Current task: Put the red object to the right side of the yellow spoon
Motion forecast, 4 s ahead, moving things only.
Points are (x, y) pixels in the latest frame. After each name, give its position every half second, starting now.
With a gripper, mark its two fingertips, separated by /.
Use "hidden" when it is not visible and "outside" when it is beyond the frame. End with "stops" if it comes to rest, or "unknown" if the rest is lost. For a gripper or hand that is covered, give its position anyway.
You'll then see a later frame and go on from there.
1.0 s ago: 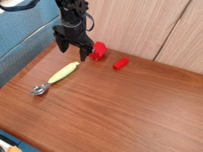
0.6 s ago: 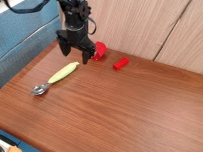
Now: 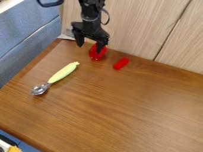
red hexagonal block: (98, 51) (97, 51) (97, 50) (95, 53) (87, 63) (80, 73) (69, 84) (58, 96) (51, 103)
black robot gripper: (80, 47)/(98, 53) (87, 47)/(104, 53) (90, 49)/(104, 55) (88, 52)/(103, 58) (80, 60)/(96, 68) (72, 68)/(88, 79) (62, 79)/(78, 90) (51, 91)/(66, 102) (45, 98)/(60, 110)

